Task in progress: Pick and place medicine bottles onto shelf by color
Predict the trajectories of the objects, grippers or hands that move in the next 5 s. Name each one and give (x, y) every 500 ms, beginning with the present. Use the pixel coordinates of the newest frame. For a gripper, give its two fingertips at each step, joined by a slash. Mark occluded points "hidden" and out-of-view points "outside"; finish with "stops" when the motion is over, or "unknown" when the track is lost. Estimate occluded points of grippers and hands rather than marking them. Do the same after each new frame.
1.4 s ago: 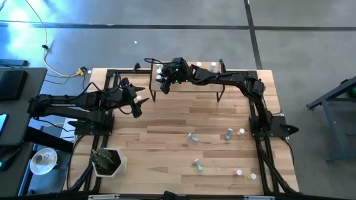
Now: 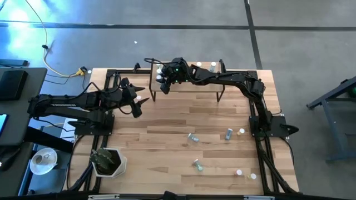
robot's right gripper: (156, 80)/(158, 76) (156, 80)/(158, 76) (156, 80)/(159, 75) (158, 78)/(160, 72) (168, 91)/(169, 85) (178, 98)/(178, 91) (177, 96)/(178, 89) (175, 90)/(178, 83) stops

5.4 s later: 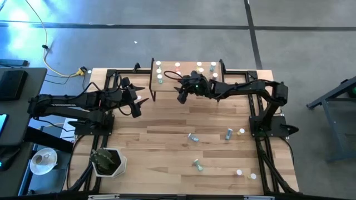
robot's left gripper: (146, 89)/(149, 98) (145, 88)/(149, 98) (145, 88)/(149, 98) (144, 90)/(148, 99) (143, 92)/(147, 100) (144, 93)/(147, 101) (144, 94)/(148, 102) stops
robot's right gripper: (174, 87)/(178, 81) (175, 85)/(178, 79) (174, 84)/(178, 78) (174, 84)/(178, 78) (184, 102)/(187, 96) (199, 130)/(202, 124) (222, 154)/(224, 147) (238, 169)/(239, 161) (241, 174)/(243, 166) (239, 177)/(240, 169) (237, 177)/(239, 169)

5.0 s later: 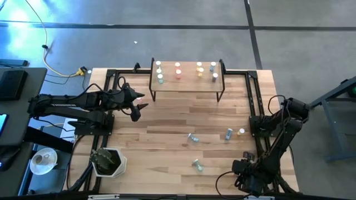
pink bottle with white cap: (238, 173) hidden hidden hidden hidden hidden (185, 63) hidden hidden hidden hidden
robot's right gripper: (237, 177)/(239, 169) (236, 174)/(237, 170) (217, 166)/(218, 162) (191, 133)/(192, 130) (188, 90)/(189, 87) (190, 69)/(191, 66) (184, 68)/(185, 65) (181, 81)/(182, 78) stops

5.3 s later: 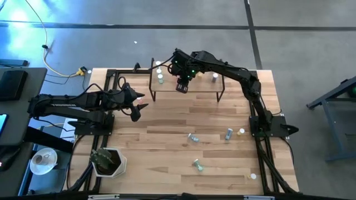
robot's left gripper: (145, 96)/(148, 104) (145, 96)/(148, 104) (145, 96)/(148, 104) (145, 96)/(148, 104) (145, 96)/(148, 104) (144, 96)/(147, 105) (144, 97)/(147, 105) (145, 97)/(148, 105) (149, 103)/(151, 111) (150, 108)/(152, 116) (137, 101)/(143, 107)
robot's right gripper: (179, 84)/(180, 80) (178, 84)/(180, 79) (179, 82)/(180, 77) (180, 83)/(182, 79) (183, 86)/(184, 82) (188, 103)/(188, 98) (199, 120)/(200, 115) (211, 127)/(214, 123) (219, 140)/(222, 137) (218, 147)/(221, 143) (214, 147)/(216, 143)

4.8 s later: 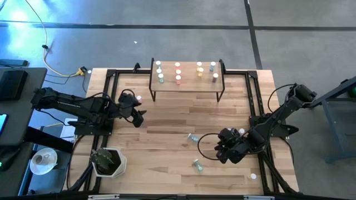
pink bottle with white cap: (140, 100) (140, 100) hidden hidden hidden hidden hidden hidden hidden (166, 95) (167, 74)
robot's left gripper: (142, 104)/(146, 111) (133, 98)/(140, 102) (133, 96)/(141, 100) (135, 96)/(142, 100) (135, 96)/(143, 99) (137, 96)/(143, 98) (138, 96)/(142, 98) (141, 103)/(144, 105) (152, 108)/(154, 111) (166, 90)/(167, 94) (169, 70)/(171, 75)

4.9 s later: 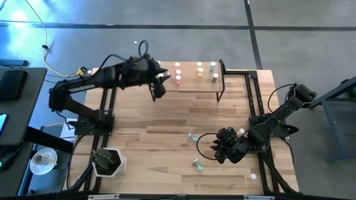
robot's left gripper: (168, 71)/(170, 75) (174, 81)/(175, 85) (180, 85)/(180, 90) (180, 82)/(181, 86) (179, 80)/(180, 84) (178, 80)/(180, 84) (178, 80)/(180, 85) (178, 80)/(180, 85) (178, 81)/(180, 86) (178, 80)/(180, 86) (176, 76)/(178, 81)

